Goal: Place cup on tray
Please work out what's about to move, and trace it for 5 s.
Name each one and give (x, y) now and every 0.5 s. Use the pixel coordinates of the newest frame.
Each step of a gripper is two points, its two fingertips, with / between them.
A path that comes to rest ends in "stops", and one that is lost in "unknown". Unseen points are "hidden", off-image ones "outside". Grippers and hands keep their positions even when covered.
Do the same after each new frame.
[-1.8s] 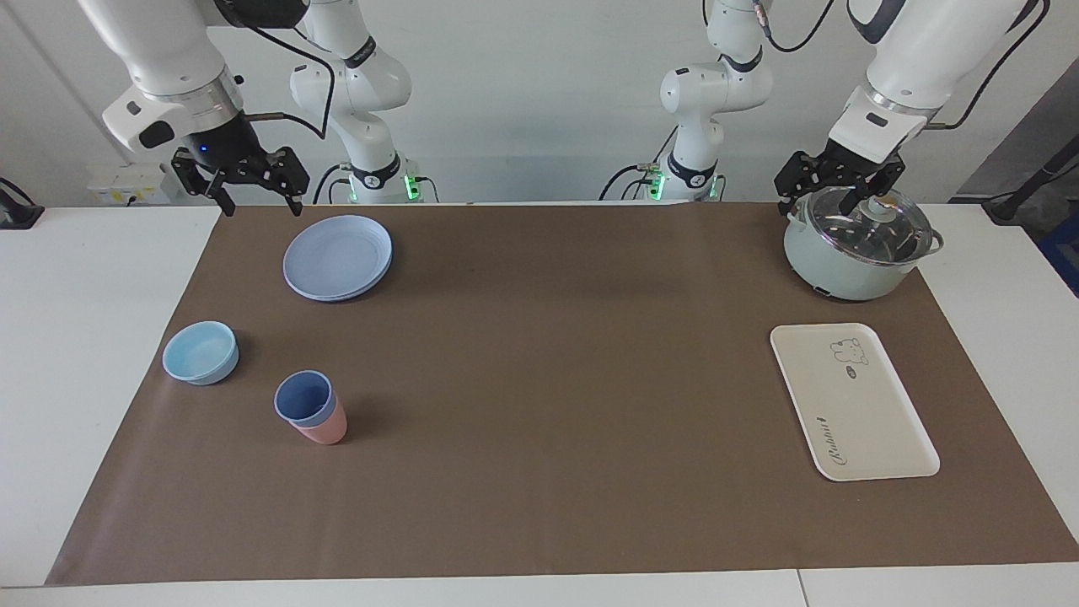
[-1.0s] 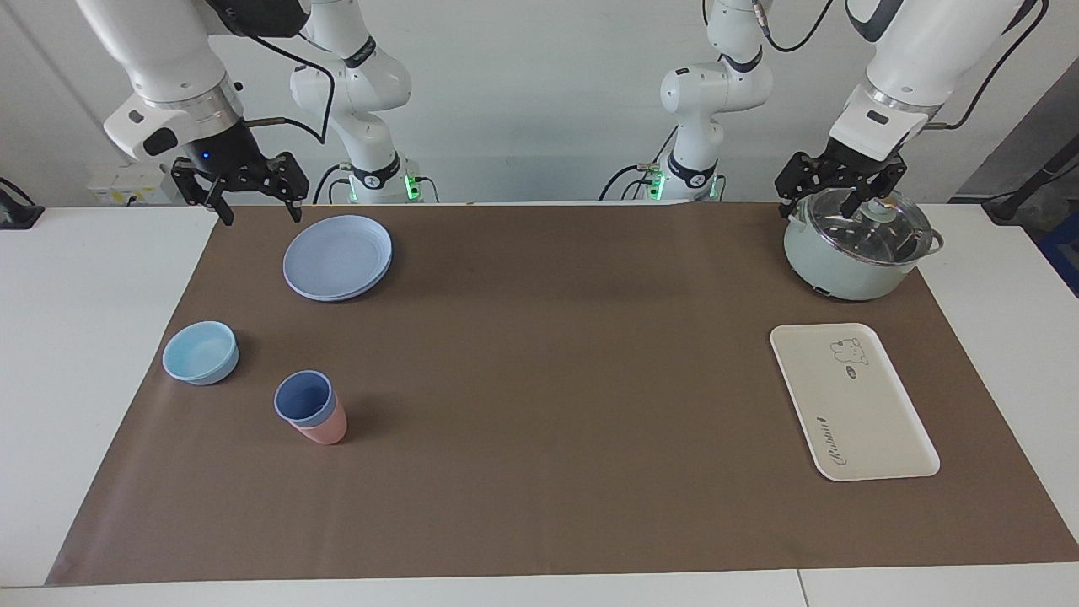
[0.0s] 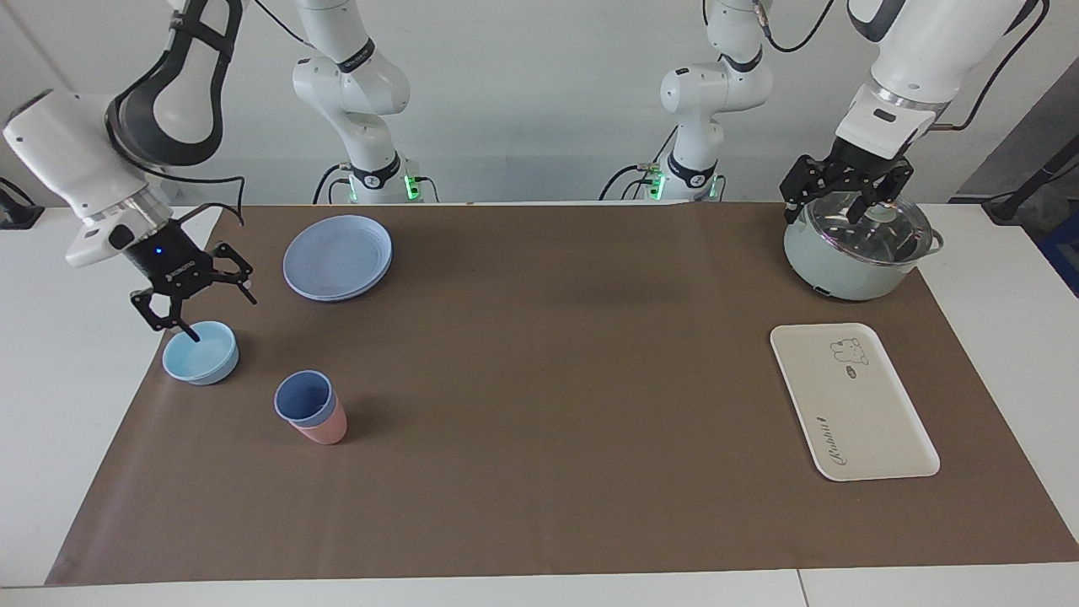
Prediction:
blue cup: (310, 405) (310, 405) (310, 405) (310, 406) (313, 408) (316, 407) (315, 412) (318, 407) (338, 385) (420, 359) (482, 327)
pink cup: (315, 415) (315, 415) (315, 415) (317, 416) (320, 416) (323, 418) (322, 423) (324, 417) (342, 393) (415, 363) (468, 330)
robot's left gripper: (793, 219)/(851, 218) (793, 220)/(851, 219) (793, 220)/(851, 219) (793, 220)/(851, 220) (793, 220)/(851, 220) (793, 224)/(851, 223) (793, 224)/(851, 224) (793, 224)/(851, 224) (777, 229)/(831, 233) (735, 263)/(775, 274) (662, 343)/(691, 345)
robot's right gripper: (199, 339)/(252, 305) (232, 398)/(278, 361) (261, 422)/(303, 385) (282, 427)/(323, 390) (293, 432)/(335, 394) (307, 435)/(349, 398) (306, 438)/(344, 408) (317, 439)/(360, 410) (322, 413)/(367, 383) (391, 383)/(435, 356) (445, 344)/(486, 324)

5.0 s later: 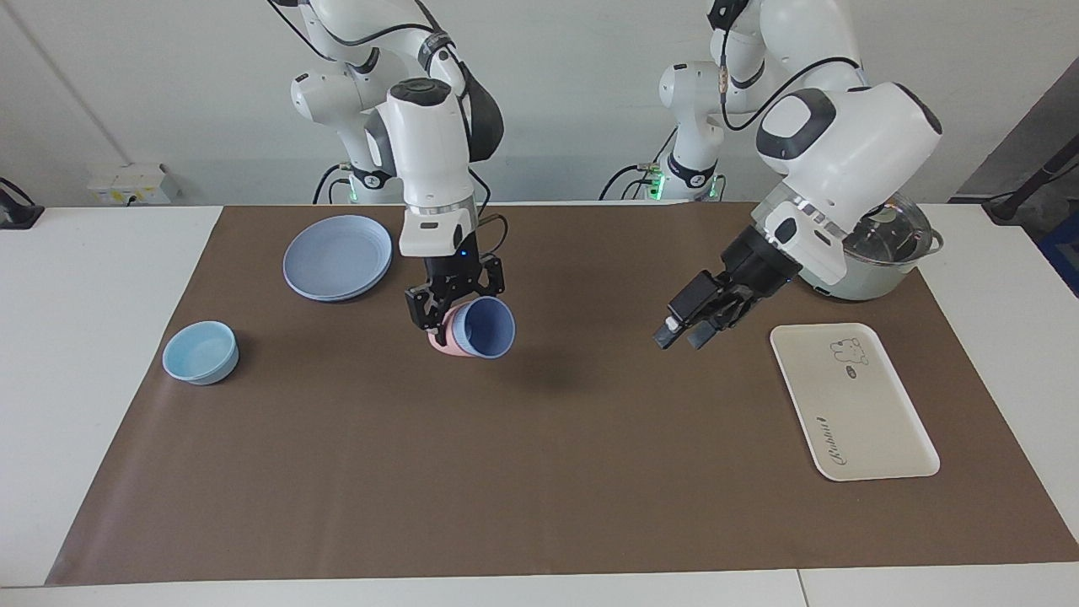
blue cup: (480, 327) (509, 315) (514, 308) (517, 305) (519, 304) (519, 301) (541, 303) (674, 338) (843, 360) (910, 372) (902, 388)
pink cup: (467, 330) (489, 317) (494, 311) (496, 309) (496, 309) (496, 309) (497, 310) (490, 313) (432, 340) (341, 382) (297, 413)
robot's left gripper: (665, 341)/(695, 342) (585, 350)/(620, 352) (556, 335)/(597, 335) (548, 300)/(584, 303) (534, 294)/(563, 297) (543, 302)/(548, 303) (551, 304)/(554, 304) (705, 343)/(708, 343) (902, 351)/(905, 351) (953, 364)/(956, 364) (931, 383)/(934, 382)
robot's right gripper: (443, 345)/(484, 325) (476, 330)/(513, 311) (484, 321)/(518, 302) (484, 320)/(518, 302) (484, 319)/(518, 301) (484, 320)/(518, 302) (483, 321)/(517, 303) (481, 324)/(516, 306) (414, 353)/(459, 332) (305, 402)/(356, 372) (277, 430)/(323, 401)

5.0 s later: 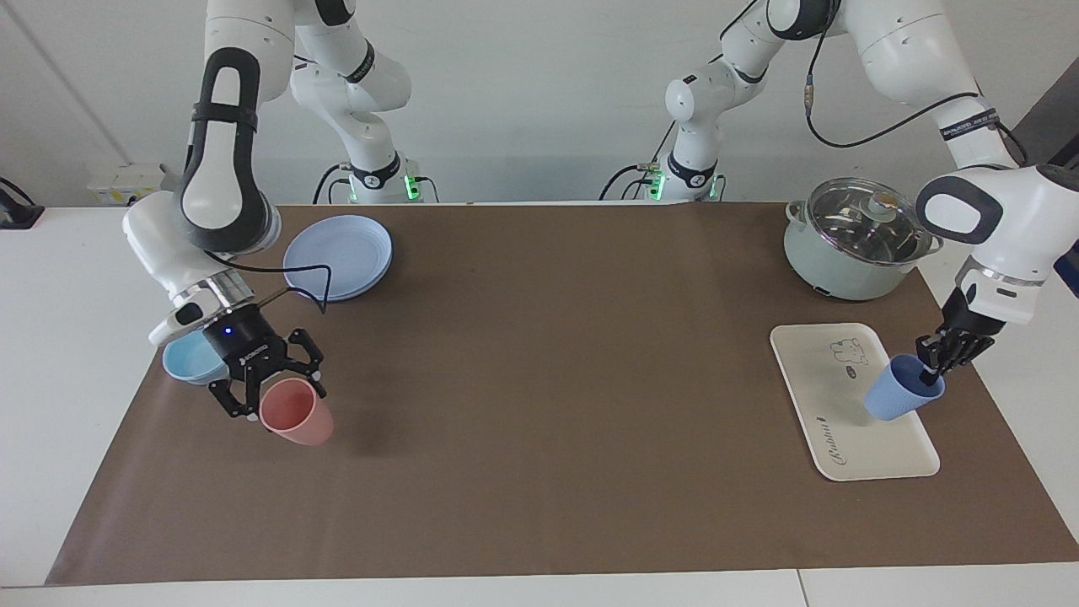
robot's left gripper: (931, 382)/(934, 381) (921, 385)/(935, 382) (911, 378)/(955, 375) (826, 350)/(882, 349) (821, 261)/(882, 259) (807, 241)/(867, 238) (798, 240)/(855, 240) (798, 240)/(855, 240) (802, 239)/(859, 239) (807, 233)/(866, 232) (814, 232)/(872, 231)
robot's right gripper: (277, 430)/(323, 400) (279, 435)/(323, 408) (291, 428)/(332, 402) (287, 427)/(335, 398) (272, 420)/(327, 392) (286, 413)/(343, 387) (278, 411)/(337, 381) (268, 347)/(327, 324) (243, 251)/(301, 254) (227, 215)/(287, 220) (225, 216)/(287, 220)

